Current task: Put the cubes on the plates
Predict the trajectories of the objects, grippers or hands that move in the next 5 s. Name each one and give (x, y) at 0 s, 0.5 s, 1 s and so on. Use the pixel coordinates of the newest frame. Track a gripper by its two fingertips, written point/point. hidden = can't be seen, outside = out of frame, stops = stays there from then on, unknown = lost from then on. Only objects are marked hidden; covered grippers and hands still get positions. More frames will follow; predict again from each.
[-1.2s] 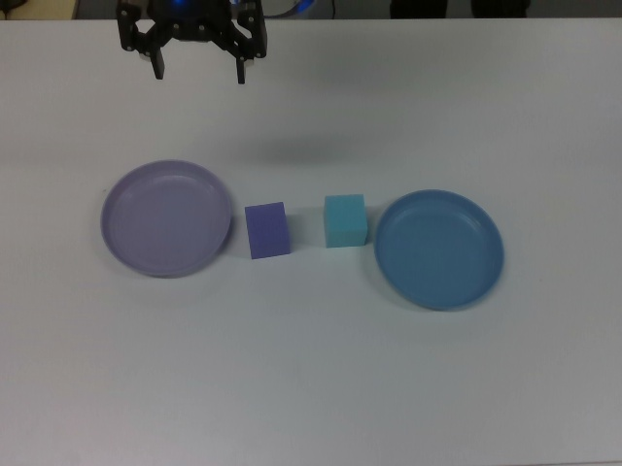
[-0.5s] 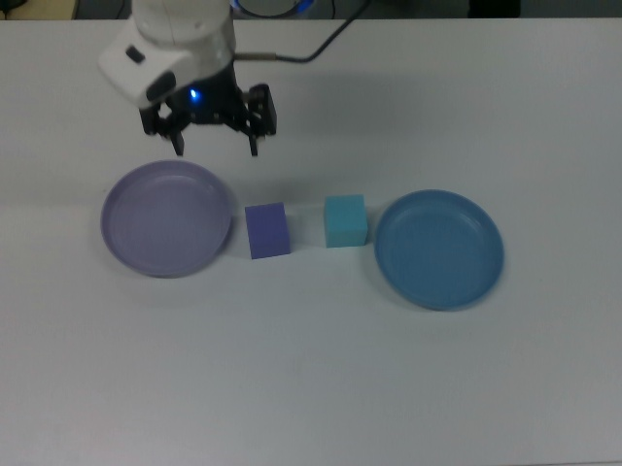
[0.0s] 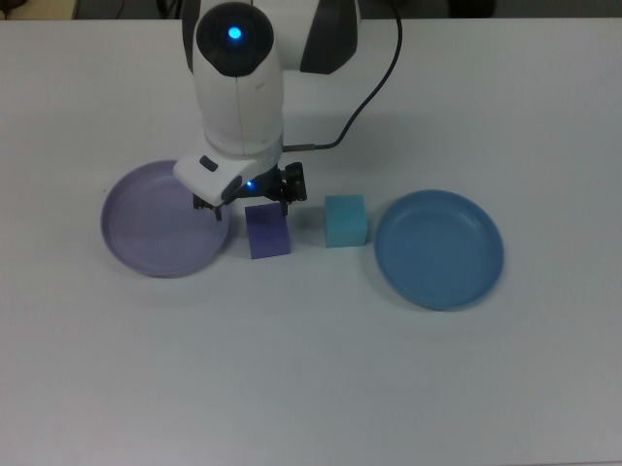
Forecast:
purple cube: (267, 230) (267, 230) (261, 233) (236, 217) (173, 205) stops
light blue cube: (346, 221) (346, 221) (346, 221) (346, 221) (346, 221) (346, 221) (346, 221) (346, 221) (346, 221) (345, 222) (358, 226)
gripper: (222, 215)/(282, 210) (233, 226)/(289, 219) (242, 231)/(280, 226) (220, 213)/(257, 214) (161, 198)/(197, 203) (147, 199)/(188, 206) (188, 194)/(250, 197) (286, 200)/(344, 192) (317, 201)/(370, 191) (325, 211)/(366, 206) (325, 208)/(359, 204)

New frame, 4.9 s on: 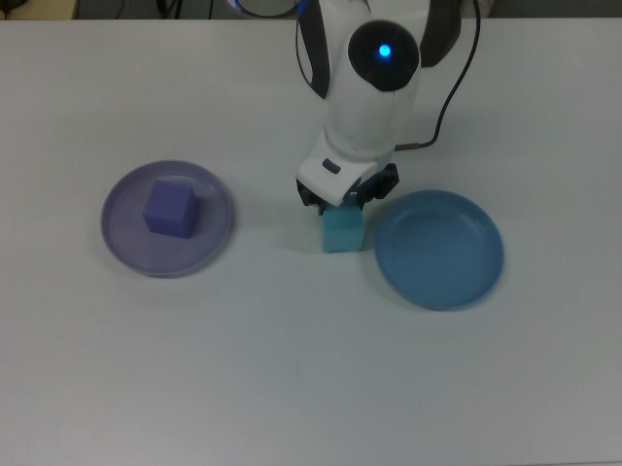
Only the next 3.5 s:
light blue cube: (342, 226) (417, 227) (425, 248) stops
gripper: (324, 210)/(357, 207) (393, 209)/(428, 205) (406, 232)/(442, 228) (395, 208)/(457, 204) (270, 84)/(338, 98) (221, 45)/(292, 54) (210, 46)/(280, 48) (211, 47)/(281, 49)

